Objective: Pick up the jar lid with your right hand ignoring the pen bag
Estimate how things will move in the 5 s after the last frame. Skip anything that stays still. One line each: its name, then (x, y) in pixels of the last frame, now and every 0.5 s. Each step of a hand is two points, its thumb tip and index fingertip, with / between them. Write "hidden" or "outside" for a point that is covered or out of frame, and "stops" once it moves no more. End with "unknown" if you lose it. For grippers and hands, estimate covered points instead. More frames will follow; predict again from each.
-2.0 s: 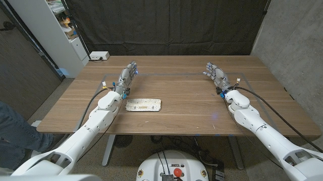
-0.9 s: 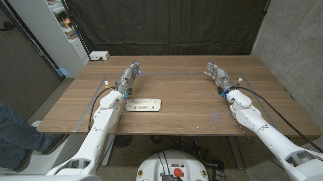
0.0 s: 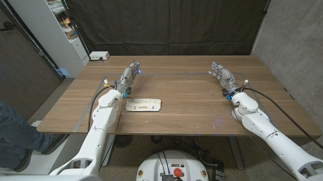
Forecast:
right robot hand: (208, 72)/(213, 62) (210, 73)/(215, 63) (212, 74)/(217, 64) (216, 75)/(220, 65) (219, 76)/(222, 66) (222, 75)/(224, 66) (224, 73)/(226, 66) (225, 73)/(227, 67) (225, 77)/(227, 70) (225, 81)/(228, 72) (226, 84)/(229, 74)

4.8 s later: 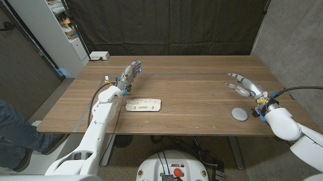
right robot hand: (225, 83)/(228, 74) (227, 86)/(231, 75) (230, 89)/(234, 77) (232, 93)/(236, 80) (231, 98)/(236, 83) (230, 102)/(236, 85) (231, 105)/(235, 88) (231, 108)/(236, 91) (231, 111)/(236, 92) (230, 113)/(236, 94) (230, 115)/(237, 97)

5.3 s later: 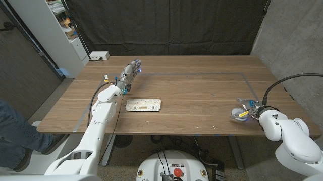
right robot hand: (231, 117)/(237, 99) (231, 119)/(238, 101) (232, 120)/(239, 103) (233, 120)/(240, 105) (233, 121)/(240, 106) (232, 121)/(239, 106) (232, 120)/(239, 106) (234, 121)/(240, 107) (236, 122)/(242, 107) (238, 121)/(243, 106) (239, 118)/(244, 103)

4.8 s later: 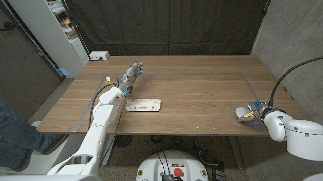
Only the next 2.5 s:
white round jar lid: (243, 113) (244, 108) (245, 103) (246, 98) (247, 94) (250, 91)
right robot hand: (239, 120)/(244, 105) (240, 115)/(245, 100) (240, 110)/(246, 95) (242, 106)/(247, 90) (243, 102)/(248, 85) (246, 99)/(249, 82)

